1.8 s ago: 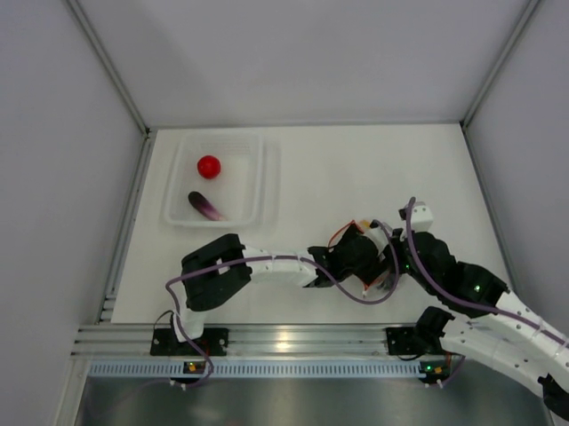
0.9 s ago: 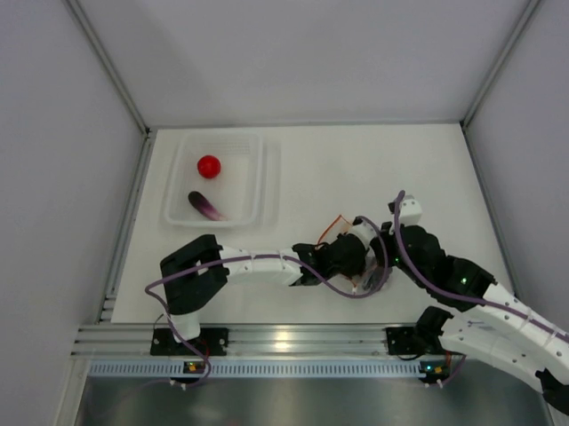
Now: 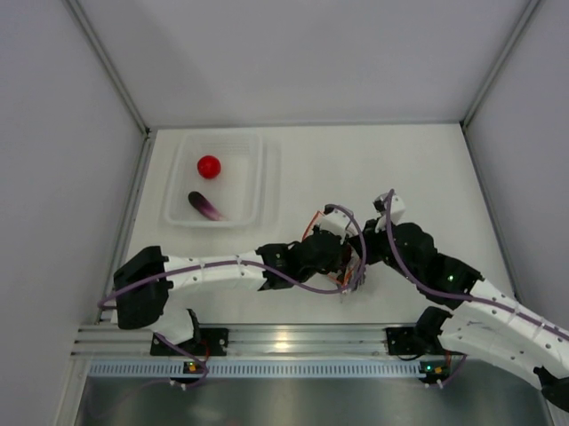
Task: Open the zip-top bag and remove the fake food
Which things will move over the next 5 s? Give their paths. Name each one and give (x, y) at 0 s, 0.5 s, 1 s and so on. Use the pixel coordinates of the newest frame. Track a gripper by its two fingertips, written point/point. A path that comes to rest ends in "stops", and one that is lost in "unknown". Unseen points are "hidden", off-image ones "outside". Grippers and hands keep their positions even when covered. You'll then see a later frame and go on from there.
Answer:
clear zip-top bag with orange seal: (338, 254) (339, 252) (344, 253) (335, 258) (338, 256) (337, 255) (339, 255) (339, 262) (339, 261) (341, 259) (354, 254)
dark red grape bunch: (344, 256) (343, 254) (339, 250) (329, 255) (320, 251) (298, 227) (252, 177) (228, 183) stops
dark purple fig: (357, 277) (355, 275) (361, 276) (356, 276) hidden hidden (363, 274) (370, 273) stops
robot's left gripper: (337, 247)/(344, 251) (337, 244)/(344, 248) (331, 239)/(338, 243) (327, 241)/(334, 244) (312, 239)/(319, 241) (286, 217)/(293, 218) (225, 160)/(232, 158) (211, 179)/(226, 171) (217, 170)/(243, 156) (330, 237)/(335, 238) (349, 244)/(358, 245)
robot's right gripper: (349, 238)/(350, 238) (354, 238)/(354, 238) (346, 230)/(346, 230) (337, 237)/(337, 237) (340, 236)/(340, 236) (344, 238)/(344, 237) (349, 234)/(349, 234) (343, 239)/(343, 239) (341, 239)/(341, 239) (347, 232)/(347, 232) (370, 231)/(371, 231)

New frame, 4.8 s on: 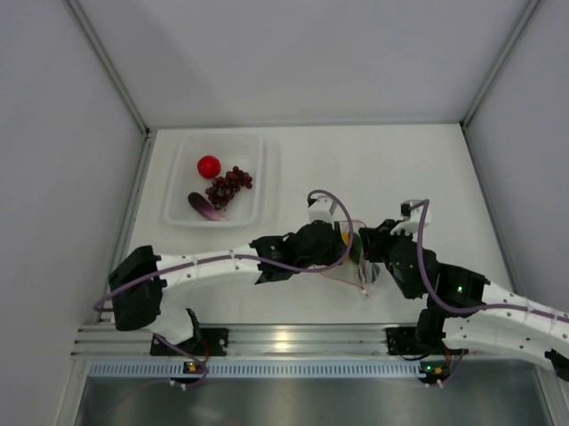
clear zip-top bag with orange seal: (349, 257) (363, 249) (365, 244) (341, 248) (336, 247) (340, 249) (339, 252) (323, 251) (318, 254) (319, 255) (310, 254)
yellow lemon: (342, 241) hidden hidden hidden hidden hidden hidden (310, 235) hidden (301, 240) hidden
green avocado: (356, 248) hidden hidden hidden hidden hidden hidden (313, 260) (304, 267) (301, 272) (301, 272)
dark purple fig: (370, 272) (373, 275) (369, 270) (346, 269) (343, 263) (352, 264) (356, 264) (322, 280) (304, 291) stops
robot's left gripper: (343, 248)/(348, 249) (351, 238)/(370, 241) (353, 231)/(378, 238) (319, 236)/(344, 243) (299, 228)/(325, 234) (321, 239)/(337, 243) (333, 240)/(335, 240) (301, 221)/(301, 221) (301, 224)/(301, 224) (313, 244)/(320, 247) (290, 239)/(307, 247)
robot's right gripper: (361, 228)/(361, 228) (380, 236)/(381, 237) (391, 241)/(391, 241) (367, 241)/(367, 241) (352, 229)/(352, 229) (359, 234)/(359, 234) (348, 232)/(348, 232) (357, 227)/(358, 227) (352, 234)/(352, 234) (351, 236)/(351, 236) (337, 234)/(337, 234)

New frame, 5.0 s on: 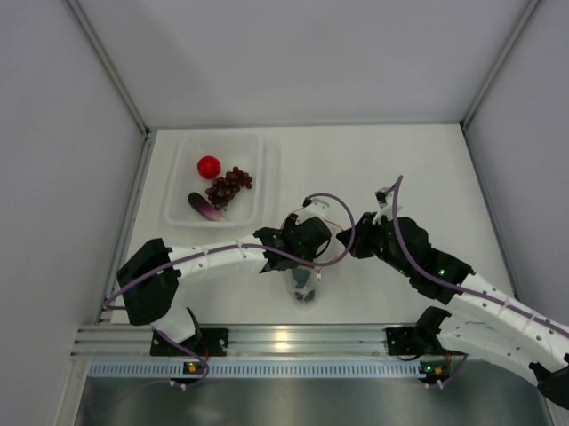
clear zip-top bag with orange seal: (310, 255) (306, 251) (305, 249) (308, 247) (317, 246) (332, 249) (333, 252) (331, 251) stops
yellow lemon: hidden hidden hidden hidden (318, 230) (323, 232) (313, 225) hidden hidden (239, 201) (239, 201)
green avocado: (301, 272) (295, 265) (295, 260) (302, 258) (318, 256) (337, 260) stops
dark purple fig: (305, 293) (299, 285) (298, 280) (306, 277) (327, 275) (353, 277) stops
robot's left gripper: (292, 240)/(308, 247) (281, 236)/(304, 245) (279, 235)/(305, 242) (287, 228)/(309, 232) (315, 235)/(336, 242) (312, 238)/(333, 246) (302, 233)/(324, 239) (258, 206)/(283, 205) (217, 188)/(239, 179) (218, 201)/(245, 189) (225, 193)/(253, 183)
robot's right gripper: (338, 234)/(338, 234) (335, 236)/(335, 236) (334, 239)/(334, 239) (333, 239)/(334, 239) (332, 214)/(332, 214) (334, 216)/(335, 216) (335, 224)/(335, 224) stops

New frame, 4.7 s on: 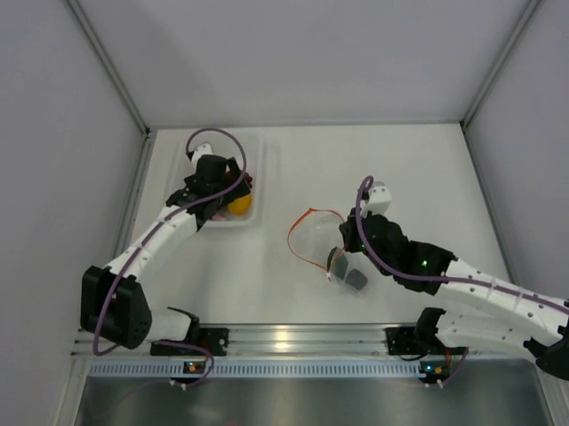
clear zip-top bag with orange seal: (328, 249) (327, 249) (329, 249) (345, 254) (349, 255) (353, 257) (353, 257) (349, 256) (345, 255) (340, 253) (340, 255)
green avocado: (337, 263) (337, 263) (338, 263) (347, 262) hidden hidden hidden hidden hidden (297, 214) hidden
dark purple fig: (357, 280) (357, 280) (357, 280) (363, 279) (368, 279) (370, 282) (371, 282) (370, 278) (368, 272) (367, 268) (370, 268)
robot's left gripper: (216, 199)/(244, 187) (251, 195)/(277, 189) (323, 229)/(333, 232) (332, 255)/(354, 261) (330, 262)/(354, 270) (332, 259)/(357, 267) (338, 256)/(357, 262) (335, 257)/(354, 264) (319, 248)/(337, 256) (287, 222)/(307, 227) (216, 167)/(235, 159)
robot's right gripper: (341, 226)/(341, 226) (337, 224)/(337, 224) (341, 224)/(341, 224) (357, 231)/(357, 231) (367, 236)/(367, 236) (368, 245)/(368, 245) (366, 248)/(366, 248) (357, 236)/(357, 236) (343, 236)/(343, 236) (347, 234)/(347, 234) (348, 233)/(348, 233)

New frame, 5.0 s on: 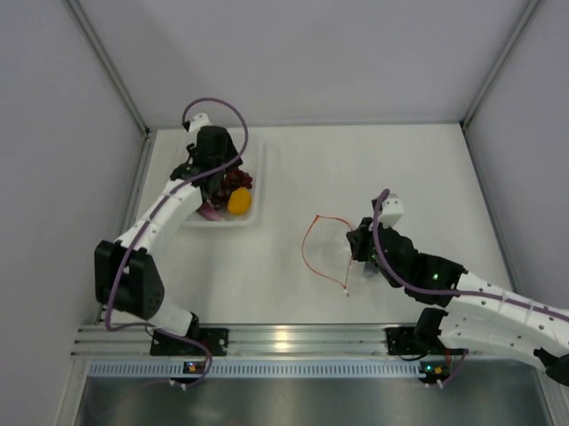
clear zip-top bag with orange seal: (340, 255) (340, 254) (336, 252) (335, 250) (337, 246) (343, 245) (336, 246) (310, 242) (307, 237) (317, 239) (303, 236)
dark purple fig: (371, 268) (370, 268) (367, 265) (362, 265) (355, 267) (353, 270) (349, 267) (329, 260) (320, 260) (322, 261) (287, 257)
robot's left gripper: (216, 165)/(234, 156) (218, 168)/(242, 155) (270, 184)/(296, 178) (325, 232)/(343, 237) (318, 234)/(320, 234) (311, 228)/(311, 228) (295, 212)/(295, 212) (262, 185)/(262, 185) (301, 222)/(301, 222) (297, 232)/(297, 232) (281, 223)/(281, 223)
robot's right gripper: (348, 233)/(348, 233) (346, 234)/(346, 234) (342, 230)/(342, 230) (339, 222)/(339, 222) (342, 215)/(342, 215) (366, 238)/(366, 238) (362, 235)/(362, 235) (320, 226)/(320, 226) (316, 212)/(316, 212) (348, 218)/(348, 218) (334, 229)/(334, 229)

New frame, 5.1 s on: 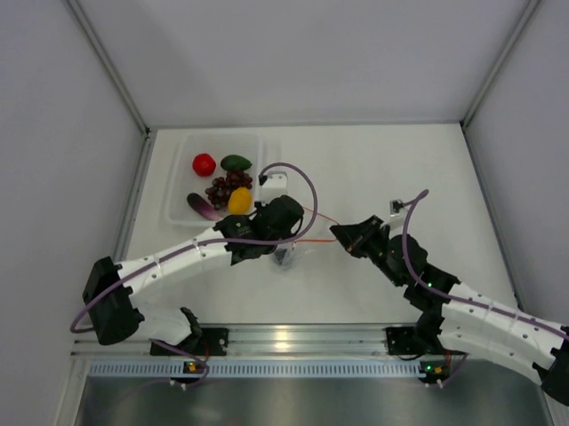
clear zip-top bag with orange seal: (300, 236) (307, 241) (311, 249) (309, 246) (296, 230) (307, 241) (312, 242) (315, 244) (316, 242) (318, 243) (320, 246)
dark purple fig: (282, 256) (302, 264) (313, 265) (310, 260) (280, 242) (292, 257) hidden hidden hidden hidden hidden
robot's left gripper: (281, 221)/(281, 221) (288, 243)/(302, 246) (293, 261)/(312, 265) (279, 243)/(297, 247) (275, 228)/(289, 231) (287, 251)/(302, 256) (284, 248)/(308, 255) (293, 241)/(313, 245) (299, 237)/(308, 238) (303, 233)/(313, 234) (304, 241)/(324, 244)
robot's right gripper: (333, 226)/(333, 226) (335, 224)/(335, 224) (344, 231)/(344, 231) (334, 236)/(334, 236) (327, 234)/(327, 234) (342, 240)/(342, 240) (345, 246)/(345, 246) (347, 254)/(347, 254) (345, 255)/(345, 255) (345, 258)/(345, 258) (345, 260)/(345, 260)

